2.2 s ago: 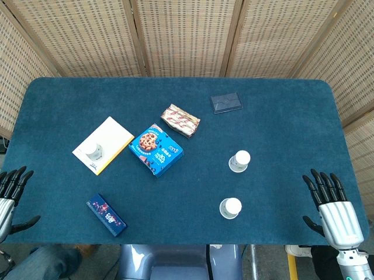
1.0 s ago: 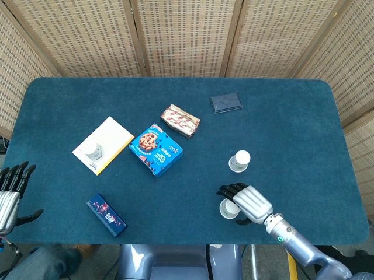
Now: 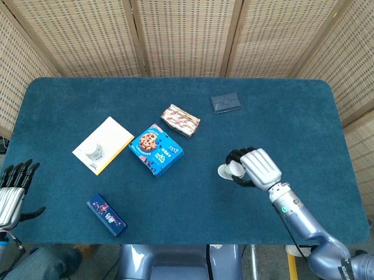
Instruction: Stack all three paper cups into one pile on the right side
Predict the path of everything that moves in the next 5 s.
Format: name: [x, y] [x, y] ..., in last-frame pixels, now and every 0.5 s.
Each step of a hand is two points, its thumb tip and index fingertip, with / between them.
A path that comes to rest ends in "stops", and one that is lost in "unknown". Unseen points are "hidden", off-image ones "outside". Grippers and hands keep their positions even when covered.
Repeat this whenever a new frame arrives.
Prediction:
white paper cup: [231, 170] [244, 148] [248, 152] [248, 154] [249, 154] [247, 155] [240, 160] stops
left robot hand: [46, 208]/[39, 163] [47, 206]/[41, 162] [48, 206]/[43, 163] [48, 206]/[42, 163] [48, 207]/[43, 163] [48, 207]/[43, 163] [48, 207]/[43, 163] [50, 199]/[46, 155] [79, 169]/[92, 130] [87, 159]/[99, 135] [91, 159]/[99, 139]
right robot hand: [232, 177]/[227, 163] [244, 153]/[241, 140] [246, 157]/[243, 145] [247, 169]/[237, 134] [261, 172]/[250, 135] [270, 175]/[259, 142] [255, 178]/[245, 153] [262, 178]/[250, 139] [292, 198]/[288, 157] [302, 199]/[303, 159] [298, 201]/[300, 160]

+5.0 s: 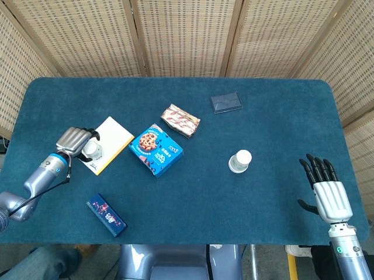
white paper cup: [93, 150] [96, 148] [154, 172] [183, 190] [186, 193] [186, 192] [186, 192] [186, 192] [186, 192] [186, 186] [224, 160]
left robot hand: [91, 159]/[99, 139] [97, 156]/[100, 141] [149, 180]/[160, 166] [173, 196]/[197, 180] [145, 185]/[169, 156] [95, 169]/[104, 128] [52, 185]/[40, 141] [54, 185]/[43, 141] [56, 185]/[47, 141] stops
right robot hand: [298, 201]/[300, 160] [300, 199]/[303, 158] [305, 197]/[308, 157] [307, 197]/[308, 157] [303, 199]/[303, 159] [292, 201]/[285, 162] [248, 204]/[225, 172] [200, 207]/[175, 185] [189, 201]/[172, 187] [189, 193]/[178, 182] [225, 167]/[218, 154]

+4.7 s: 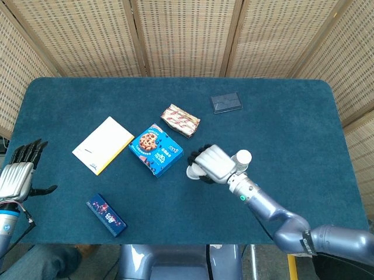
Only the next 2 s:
white paper cup: [198, 170] [241, 153] [243, 153] [241, 158] [241, 160]
right robot hand: [199, 177]/[190, 164] [242, 160]/[237, 146] [243, 158]/[239, 145] [246, 170]/[234, 137] [265, 172]/[253, 132]

